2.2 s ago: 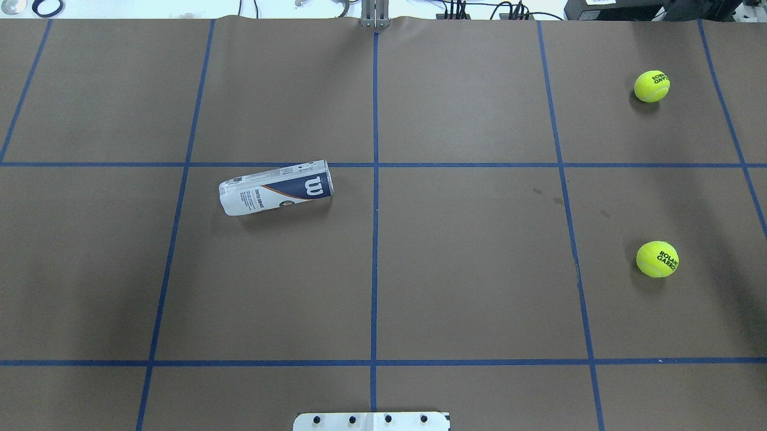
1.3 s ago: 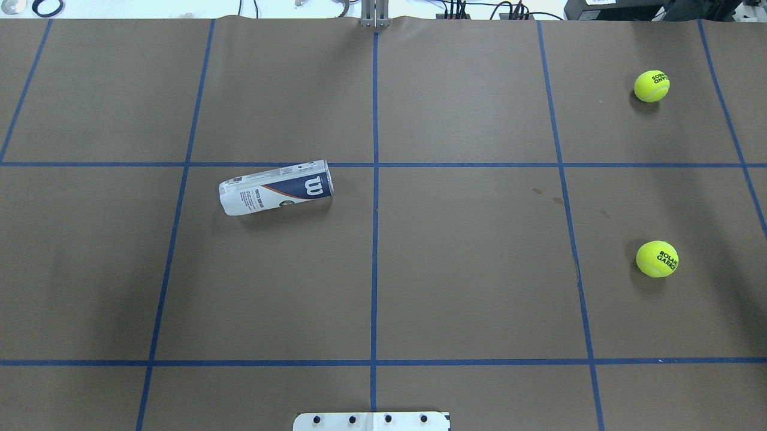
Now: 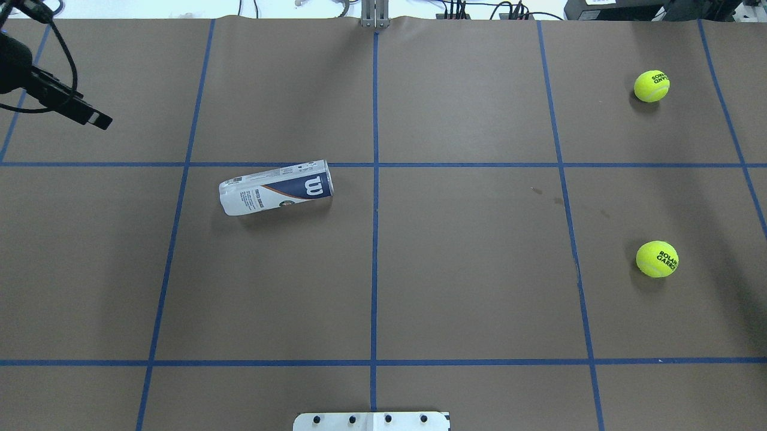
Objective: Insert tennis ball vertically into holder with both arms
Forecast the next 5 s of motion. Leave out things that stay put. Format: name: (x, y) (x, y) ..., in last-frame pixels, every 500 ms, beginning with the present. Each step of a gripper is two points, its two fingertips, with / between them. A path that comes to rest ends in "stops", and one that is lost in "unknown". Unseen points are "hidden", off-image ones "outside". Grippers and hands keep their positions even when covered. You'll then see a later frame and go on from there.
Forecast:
robot's left gripper: (83, 102)/(109, 125) (184, 126)/(200, 151) (256, 130)/(275, 169) (292, 122)/(309, 165) (315, 135)/(330, 177) (320, 146)/(332, 188) (325, 148)/(334, 188) (324, 155)/(332, 195) stops

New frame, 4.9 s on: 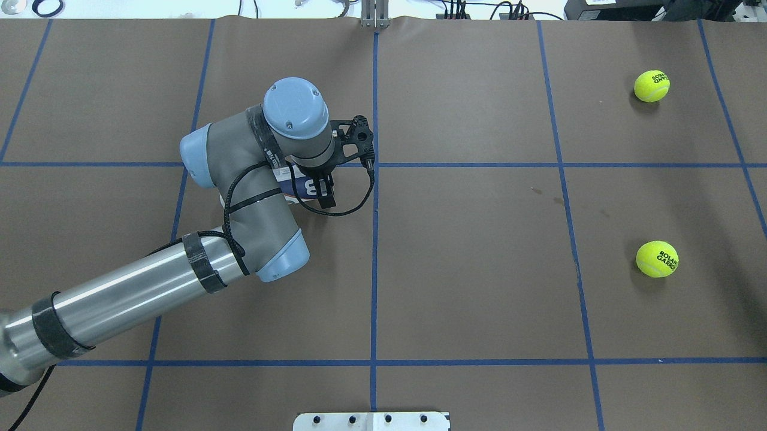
Wilson tennis ball can: (276, 188) (276, 188) (276, 188) (298, 170) (332, 145) (365, 145) (399, 147) (389, 158) (375, 170) (373, 178) (373, 186)
robot's left gripper: (322, 158)/(329, 198) (323, 159)/(330, 199) (326, 163)/(332, 197) (344, 132)/(351, 170) (379, 92)/(397, 131) (388, 68)/(413, 102) (394, 101)/(419, 133) (372, 122)/(395, 155) (364, 127)/(387, 162) (365, 132)/(387, 167) (366, 145)/(388, 180)
robot's right gripper: outside outside outside outside outside outside (742, 165)/outside (713, 170)/(756, 166) (700, 174)/(743, 169) (697, 176)/(740, 170) (693, 178)/(736, 172)

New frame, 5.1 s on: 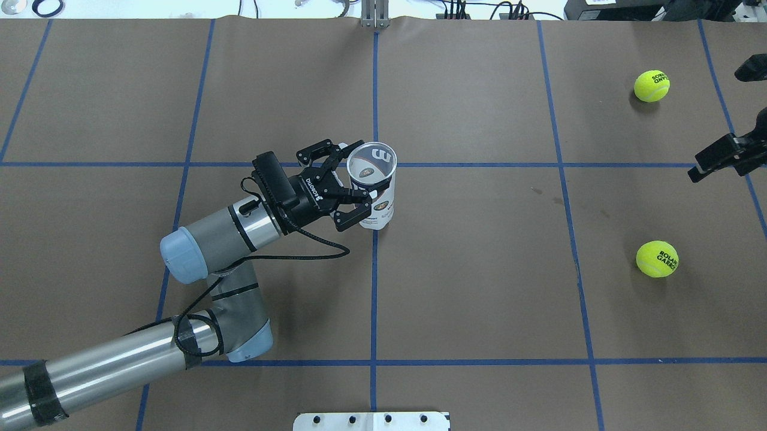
Roland Garros yellow tennis ball: (657, 259) (657, 259) (657, 259) (657, 259) (657, 259) (657, 259) (653, 257) (638, 245) (619, 228) (514, 179) (458, 160)
robot's right gripper: (692, 178)/(735, 172) (683, 185)/(726, 178) (648, 209)/(691, 199) (640, 242)/(681, 229) (638, 254)/(678, 241) (637, 259)/(676, 246) (640, 260)/(668, 250) (624, 243)/(651, 234) (558, 198)/(587, 195) (487, 166)/(520, 172) (439, 149)/(474, 161)

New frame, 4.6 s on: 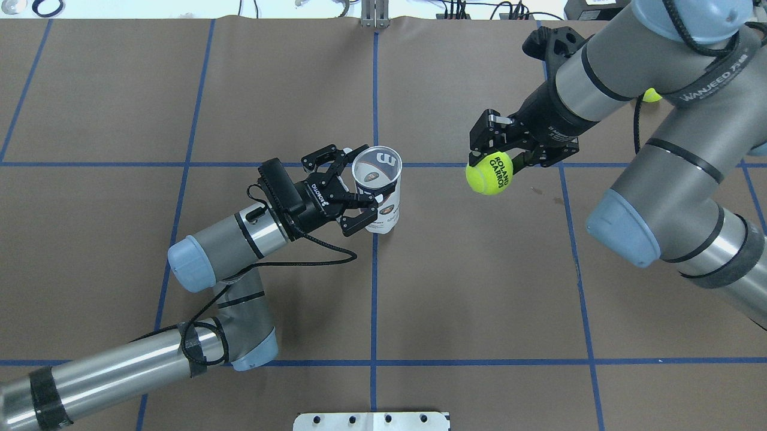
Roland Garros yellow tennis ball: (489, 172) (447, 156) (411, 142) (393, 143) (382, 151) (378, 157) (378, 159) (377, 165) (376, 216) stops
robot's right gripper: (473, 162)/(507, 170) (430, 145)/(466, 157) (393, 129)/(432, 143) (375, 131)/(413, 145) (362, 140)/(400, 153) (361, 145)/(398, 158) (361, 148)/(398, 160) (359, 150)/(399, 163) (352, 148)/(406, 164) (382, 143)/(434, 159) (500, 119)/(548, 128)

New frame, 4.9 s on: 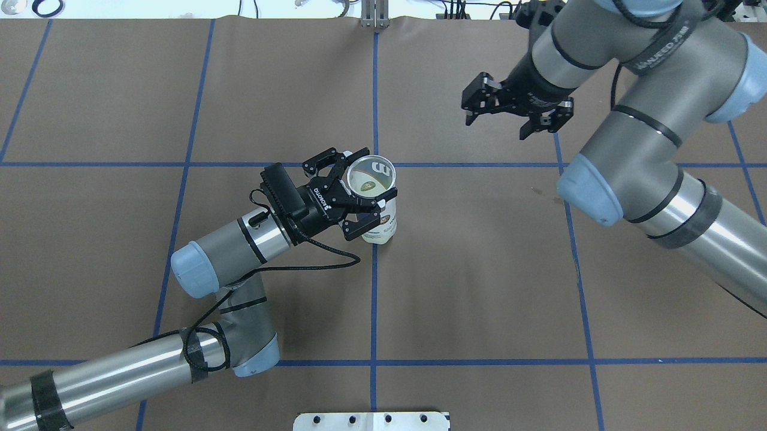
Wilson yellow tennis ball: hidden hidden (652, 86) (652, 86) (652, 86) (652, 86) (635, 88) (568, 108) (499, 130) (423, 154) (396, 155)
robot's right gripper: (477, 121)/(525, 133) (590, 106)/(636, 108) (640, 97)/(685, 98) (647, 88)/(691, 86) (635, 88)/(677, 84) (634, 92)/(675, 88) (633, 86)/(662, 82) (584, 75)/(616, 78) (476, 131)/(510, 144) (402, 150)/(439, 168) (363, 150)/(399, 168)

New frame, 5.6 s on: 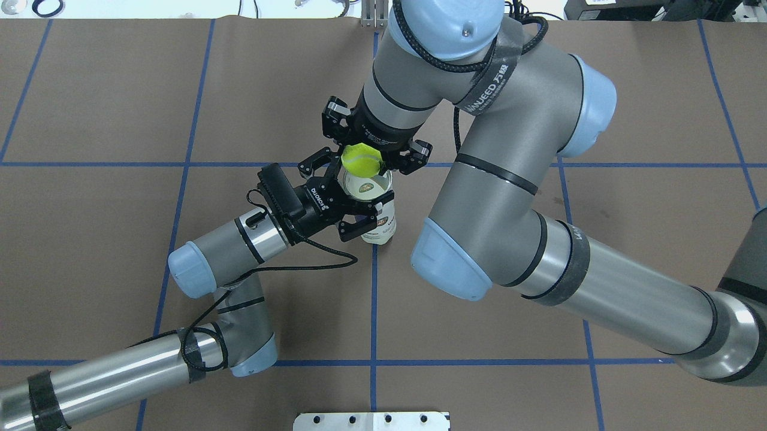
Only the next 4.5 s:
Wilson yellow tennis ball: (362, 156) (363, 162) (367, 181) (372, 200) (374, 202) stops
robot's left gripper: (366, 152)/(393, 191) (366, 152)/(393, 191) (366, 151)/(393, 190) (367, 151)/(394, 190) (365, 147)/(394, 187) (365, 145)/(394, 186) (337, 142)/(367, 184) (247, 92)/(280, 122) (141, 59)/(180, 76) (47, 52)/(89, 57)
robot's right gripper: (343, 154)/(379, 171) (345, 158)/(381, 174) (337, 162)/(388, 184) (337, 165)/(392, 189) (346, 164)/(402, 189) (356, 161)/(411, 186) (400, 152)/(453, 177) (483, 140)/(536, 153) (561, 125)/(614, 127) (607, 112)/(658, 109)

